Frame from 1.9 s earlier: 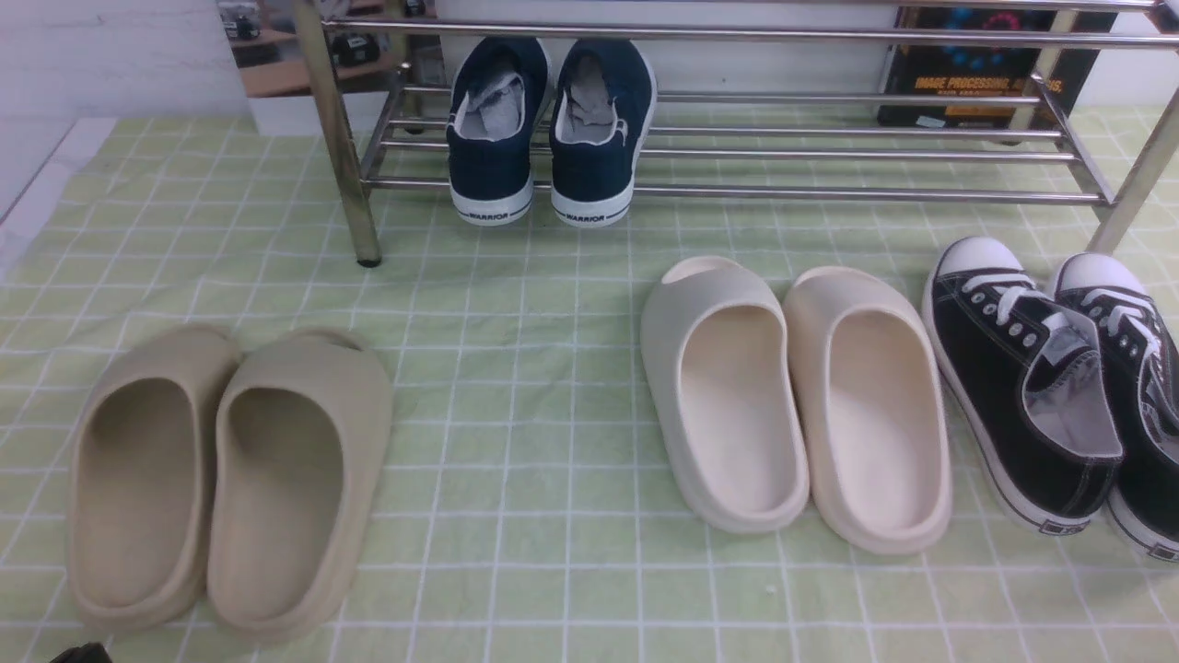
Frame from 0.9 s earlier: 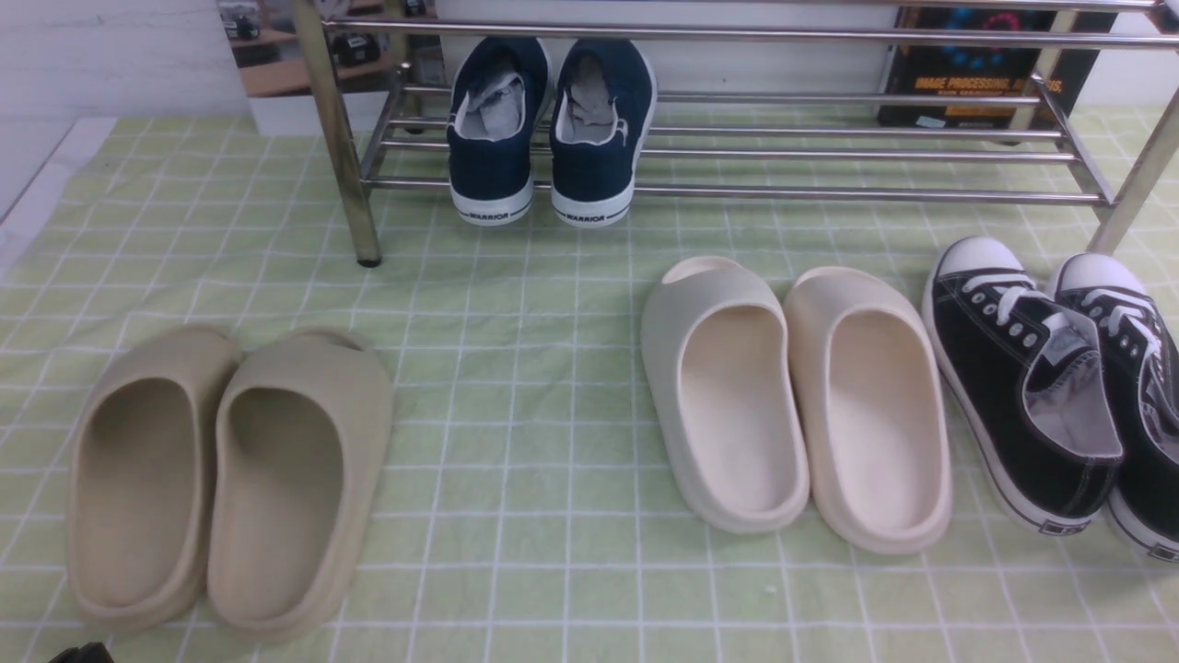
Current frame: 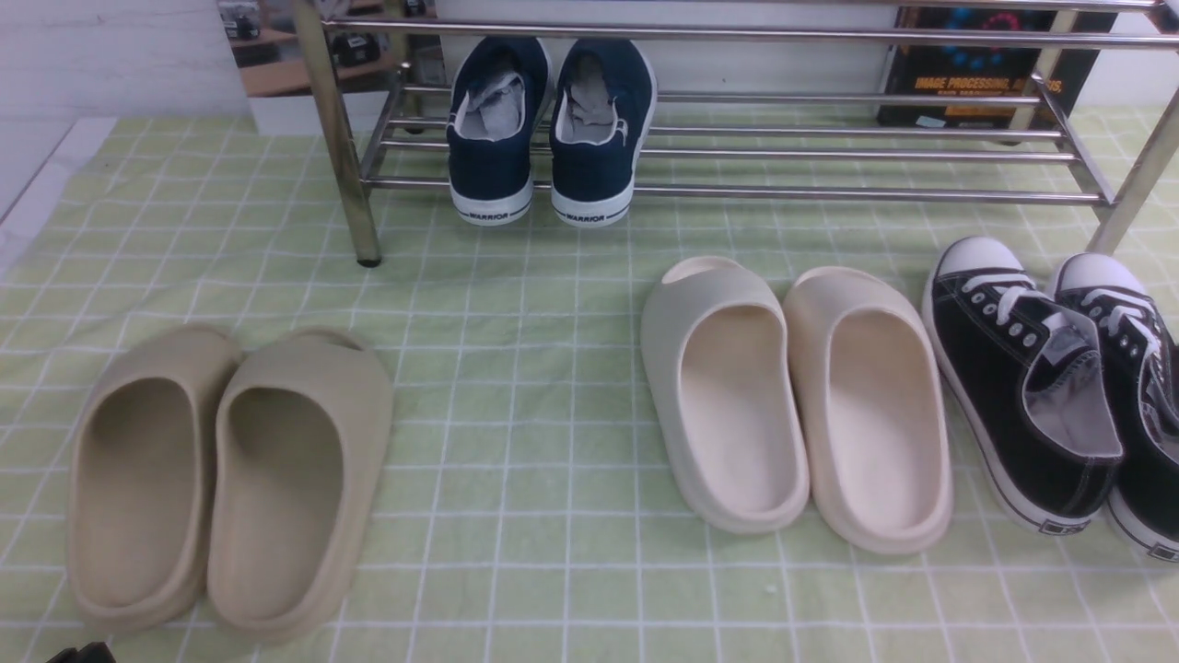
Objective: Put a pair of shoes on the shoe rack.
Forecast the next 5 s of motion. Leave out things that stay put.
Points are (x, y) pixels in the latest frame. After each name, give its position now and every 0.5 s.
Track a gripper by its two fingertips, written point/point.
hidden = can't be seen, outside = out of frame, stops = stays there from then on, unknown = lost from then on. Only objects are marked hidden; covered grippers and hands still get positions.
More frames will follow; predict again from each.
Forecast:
black canvas sneaker: (1022, 381) (1022, 381) (1034, 374) (1033, 313) (983, 206) (902, 159) (867, 140) stops
robot's right gripper: outside (1036, 423)/(1064, 415) (1020, 468)/(1050, 460) (1049, 391)/(1052, 391) (999, 247)/(1002, 246) (902, 199)/(905, 198) (873, 198)/(875, 197) (868, 177)/(890, 165) (894, 88)/(949, 69) (1054, 288)/(1122, 266) (1133, 468)/outside

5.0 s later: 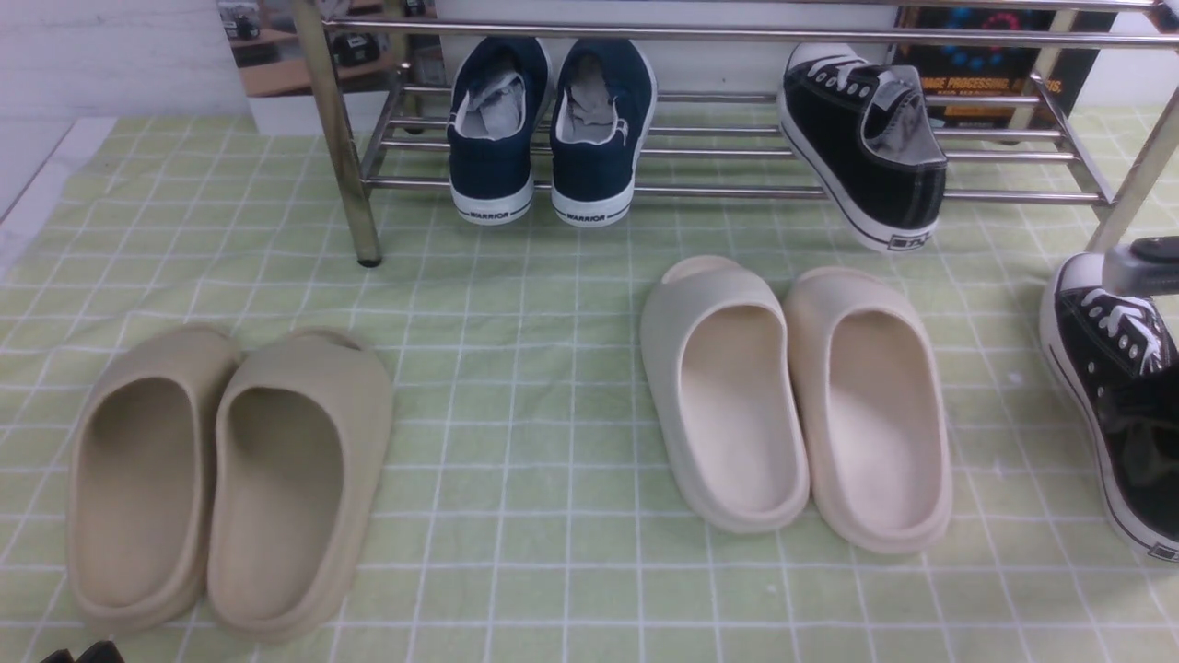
black canvas sneaker: (1129, 400) (1129, 400) (1108, 322) (1086, 245) (1065, 168) (975, 127) (954, 96) (969, 136) (958, 145) stops
robot's right gripper: (1133, 468)/outside (1130, 488)/(1148, 486) (1141, 394)/(1145, 394) (1120, 296)/(1124, 296) (1059, 219)/(1062, 218) (970, 190)/(972, 188) (948, 161)/(950, 159) (952, 194)/(956, 192) (953, 180)/(1008, 150) (1071, 100)/(1094, 92) outside

